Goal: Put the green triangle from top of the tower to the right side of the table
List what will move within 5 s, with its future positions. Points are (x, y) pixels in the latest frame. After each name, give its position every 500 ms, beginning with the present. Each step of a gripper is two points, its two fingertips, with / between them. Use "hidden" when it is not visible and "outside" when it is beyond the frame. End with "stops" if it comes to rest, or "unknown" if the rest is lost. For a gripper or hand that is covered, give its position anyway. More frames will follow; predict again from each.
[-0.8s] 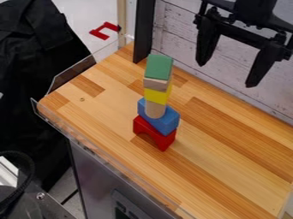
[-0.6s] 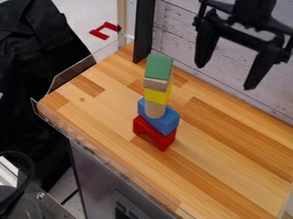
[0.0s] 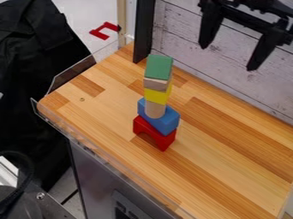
green triangular block: (159, 67) (159, 67) (159, 67) (159, 67) (158, 67) (157, 65) (192, 57) (234, 65) (254, 119) (247, 142) (246, 151)
black robot gripper: (203, 48)/(250, 69) (163, 46)/(212, 64) (137, 48)/(187, 62) (135, 57)/(184, 66) (140, 63)/(176, 69) (142, 63)/(172, 68) (178, 53)/(207, 60) (221, 58)/(249, 68) (241, 112)/(269, 125) (236, 135)/(261, 148) (234, 143)/(260, 158)

